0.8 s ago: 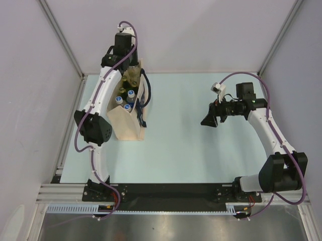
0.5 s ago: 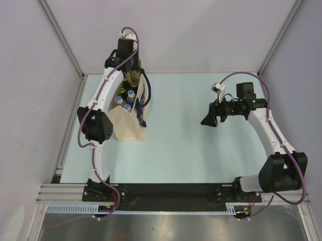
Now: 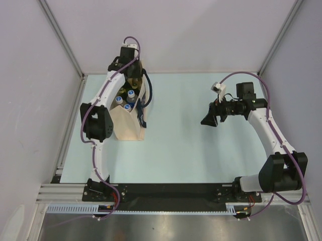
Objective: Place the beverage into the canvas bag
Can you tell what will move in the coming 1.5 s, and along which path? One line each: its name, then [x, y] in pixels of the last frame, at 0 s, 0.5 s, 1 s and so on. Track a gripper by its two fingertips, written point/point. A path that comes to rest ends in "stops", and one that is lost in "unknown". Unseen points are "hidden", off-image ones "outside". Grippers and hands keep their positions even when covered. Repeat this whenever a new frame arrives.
robot's left gripper: [135, 75]/[139, 75] [132, 75]/[141, 74] [115, 58]/[134, 56] [90, 79]/[111, 77]
robot's right gripper: [201, 122]/[207, 115] [202, 122]/[209, 114] [212, 108]/[223, 99] [243, 80]/[264, 81]

